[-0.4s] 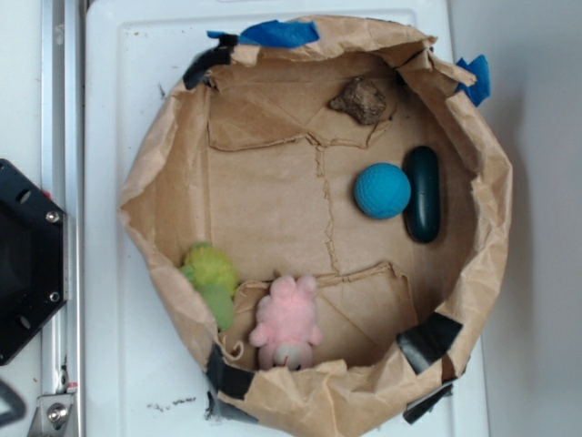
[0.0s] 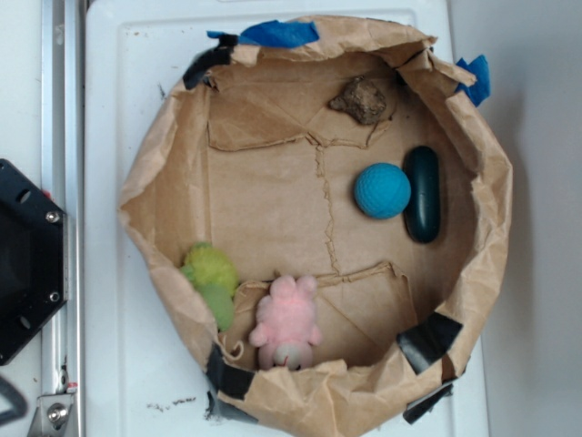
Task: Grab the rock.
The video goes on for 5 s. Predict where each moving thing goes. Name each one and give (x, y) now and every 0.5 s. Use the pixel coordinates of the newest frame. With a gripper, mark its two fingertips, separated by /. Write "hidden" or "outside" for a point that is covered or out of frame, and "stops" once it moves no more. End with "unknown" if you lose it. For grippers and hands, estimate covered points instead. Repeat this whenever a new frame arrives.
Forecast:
robot's right gripper: outside (150, 165)/(182, 304) (237, 173)/(309, 272) (240, 174)/(312, 272) (277, 156)/(337, 229) (288, 160)/(347, 226) (285, 139)/(343, 205) (310, 101)/(370, 161) (344, 85)/(403, 143) (350, 87)/(408, 145) (359, 92)/(414, 148)

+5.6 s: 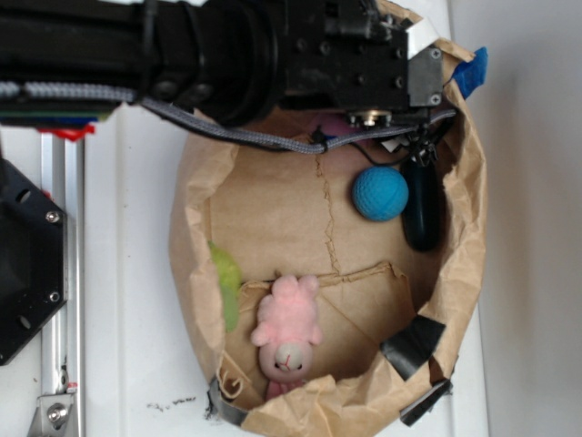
blue dimpled ball: (380, 193) (379, 193) (361, 208) (364, 204) (366, 207) (379, 203) (389, 191) (393, 182) (392, 178) (389, 183) (385, 193)
dark green toy cucumber: (422, 203) (420, 203) (419, 202) (419, 202) (419, 202) (422, 201) (435, 186) (439, 172) (438, 165) (436, 164) (428, 170)
robot's right gripper: (360, 101)/(397, 139) (357, 117)/(387, 149) (327, 149)/(353, 178) (304, 175)/(319, 194) (307, 164)/(334, 198) (314, 136)/(363, 196) (337, 115)/(388, 173) (350, 111)/(398, 168) (355, 123)/(389, 161) (350, 128)/(381, 161) (337, 133)/(369, 170)

